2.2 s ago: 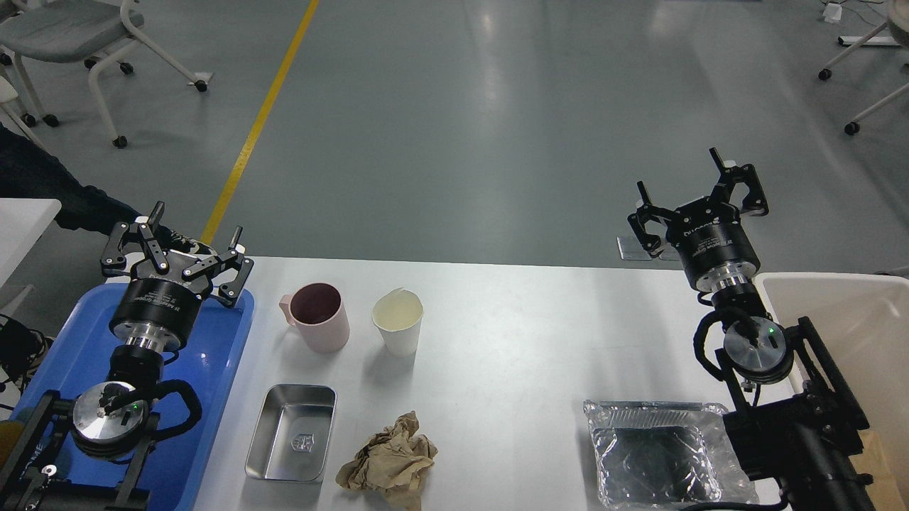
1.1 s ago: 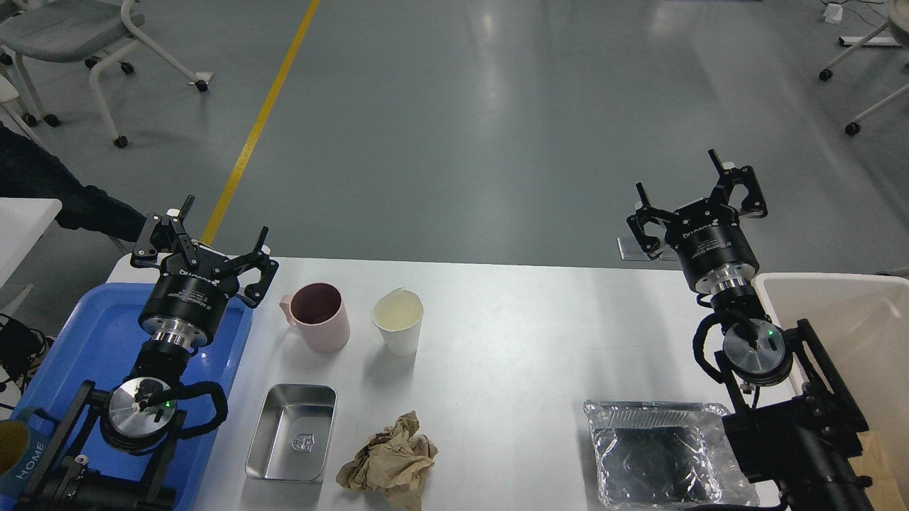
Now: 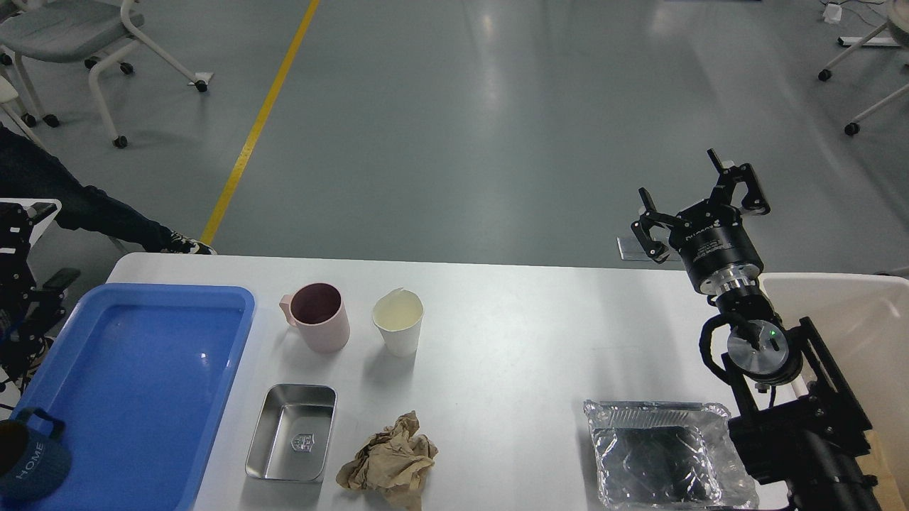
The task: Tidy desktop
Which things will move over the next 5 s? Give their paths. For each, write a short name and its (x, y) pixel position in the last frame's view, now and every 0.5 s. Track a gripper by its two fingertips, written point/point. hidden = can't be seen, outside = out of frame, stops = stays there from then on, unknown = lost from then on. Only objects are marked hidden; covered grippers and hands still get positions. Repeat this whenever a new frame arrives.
pink mug: (317, 317) (317, 317) (317, 317) (317, 317) (317, 317) (317, 317) (317, 317) (317, 317) (322, 318) (335, 322) (318, 304)
robot's left gripper: (53, 207)/(76, 267) (20, 194)/(10, 249) (2, 164)/outside (58, 226)/(15, 261) (164, 263)/(121, 290) (256, 272)/(220, 299) (288, 290)/(261, 319) (307, 301)/(280, 333) (308, 304)/(293, 322) (307, 321)/(305, 323) (285, 315)/(285, 315)
robot's right gripper: (707, 146)/(645, 181) (705, 148)/(650, 190) (716, 151)/(661, 194) (705, 160)/(653, 203) (702, 162)/(651, 207) (695, 171)/(646, 216) (692, 175)/(643, 219) (689, 179)/(641, 223) (687, 181)/(638, 225) (683, 183)/(635, 227) (678, 186)/(630, 230)

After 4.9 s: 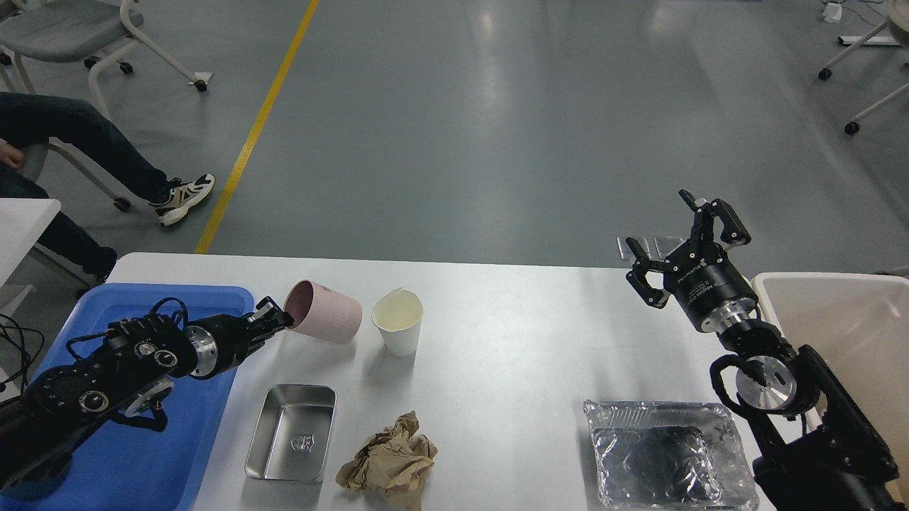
pink mug: (322, 311) (266, 289) (152, 289) (89, 328) (100, 391) (123, 436) (120, 449) stops
robot's left gripper: (289, 319)/(289, 319) (261, 292)/(261, 292) (112, 280)/(112, 280) (33, 324)/(33, 324) (53, 394)/(53, 394) (79, 424)/(79, 424) (103, 430)/(52, 443) (109, 423)/(51, 438) (111, 282)/(56, 295) (130, 248)/(77, 261) (190, 301)/(143, 317)

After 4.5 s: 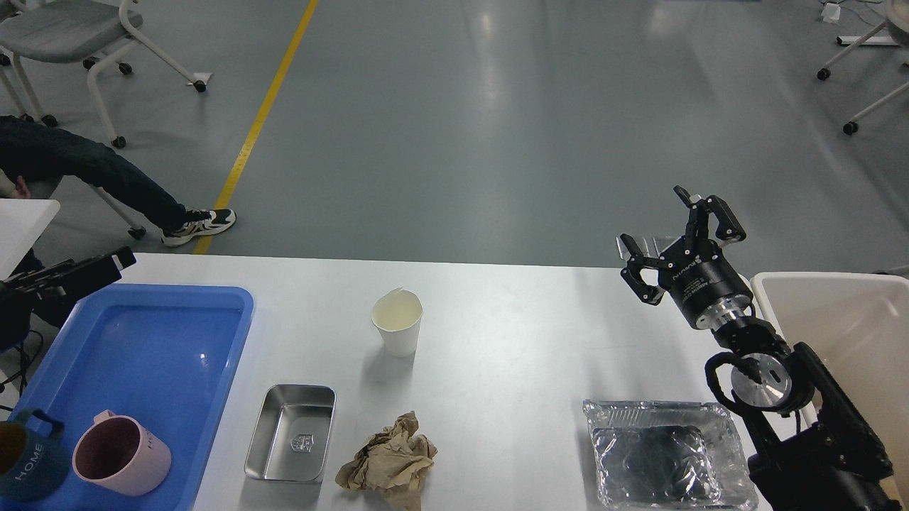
small steel tray: (291, 433) (291, 433) (291, 433) (291, 433) (294, 426) (290, 398) (192, 342) (131, 318) (137, 330) (162, 344) (165, 344)
robot's left gripper: (130, 248)/(77, 261) (195, 305)/(149, 321) (262, 386)/(216, 393) (278, 422)/(248, 425) (262, 443)/(262, 443) (271, 412)/(271, 412) (168, 356)/(168, 356) (95, 332)/(95, 332) (104, 344)/(104, 344) (134, 360)/(132, 361) (155, 357)/(108, 366)
robot's right gripper: (674, 183)/(625, 226) (673, 182)/(625, 226) (672, 184)/(625, 228) (672, 187)/(625, 231) (673, 187)/(625, 231) (673, 190)/(625, 233) (661, 192)/(617, 237) stops

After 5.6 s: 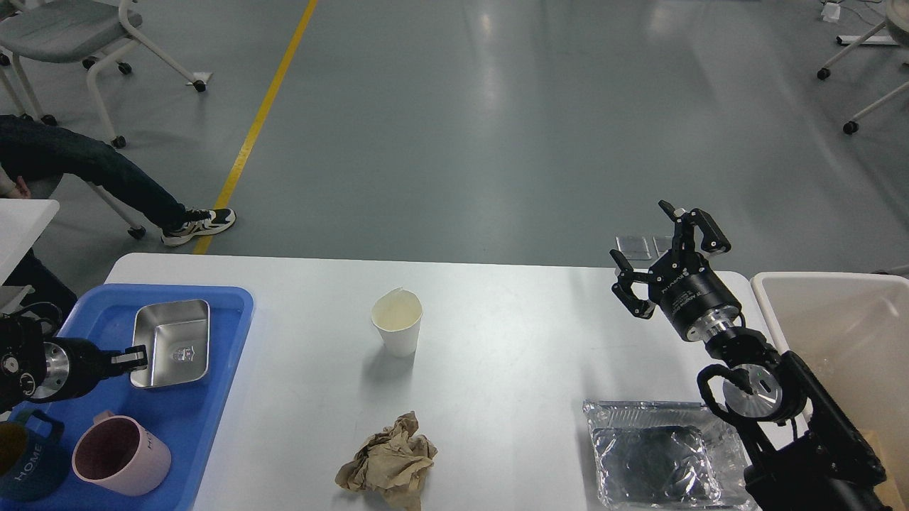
robot's left gripper: (162, 353)/(108, 367) (167, 350)/(112, 363) (166, 350)/(111, 363) (164, 350)/(109, 363) (163, 350)/(109, 363) (162, 350)/(107, 363) (161, 350)/(107, 363) (161, 350)/(107, 363) (141, 229)/(108, 267) (74, 163)/(113, 214) (147, 207)/(207, 243)
robot's right gripper: (658, 198)/(614, 242) (659, 198)/(615, 242) (658, 196)/(614, 241) (658, 195)/(614, 240) (658, 194)/(614, 239) (658, 194)/(614, 238) (658, 193)/(614, 238) (658, 193)/(614, 238) (658, 192)/(614, 237) (670, 189)/(626, 234) (692, 194)/(659, 245)

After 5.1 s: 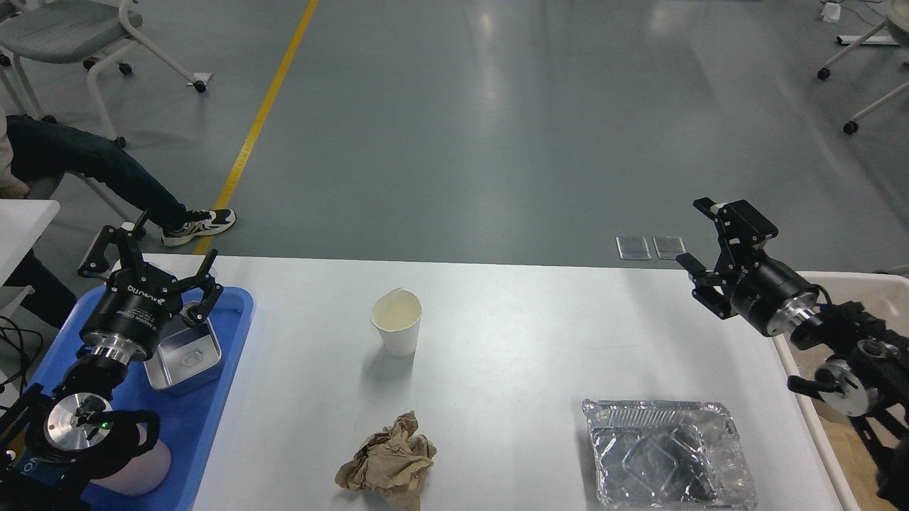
aluminium foil tray: (669, 454) (669, 454) (669, 454) (669, 454) (669, 454) (669, 454) (669, 454) (670, 454) (668, 448) (667, 427) (700, 356)
robot's left gripper: (155, 210)/(214, 245) (157, 229)/(212, 264) (170, 220)/(222, 258) (169, 235)/(220, 272) (187, 233)/(238, 268) (190, 244)/(239, 280) (194, 250)/(242, 285) (194, 251)/(243, 287) (195, 253)/(243, 289) (207, 257)/(253, 294) (209, 256)/(255, 293)
robot's right gripper: (693, 197)/(670, 249) (749, 238)/(785, 264) (854, 280)/outside outside (816, 394)/(877, 392) (733, 421)/(785, 415) (711, 440)/(761, 438) (698, 457)/(711, 457) (708, 461)/(708, 461) (705, 438)/(705, 438) (740, 373)/(740, 373)

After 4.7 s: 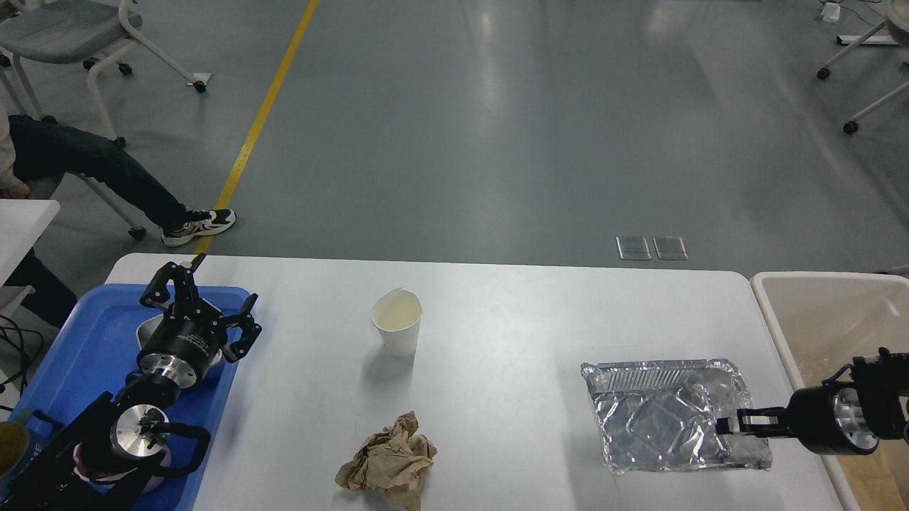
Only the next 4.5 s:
aluminium foil tray: (675, 414) (662, 349) (575, 331) (519, 341) stops
robot's left gripper: (207, 257)/(254, 293) (218, 259)/(264, 295) (232, 258)/(277, 295) (241, 256)/(285, 295) (175, 239)/(195, 291) (47, 240)/(25, 286) (62, 234)/(23, 268) (146, 251)/(108, 284) (288, 262)/(248, 285) (356, 291)/(314, 307)
robot's right gripper: (714, 413)/(714, 413) (740, 356)/(740, 356) (622, 333)/(622, 333) (563, 336)/(563, 336) (561, 337)/(561, 337) stops

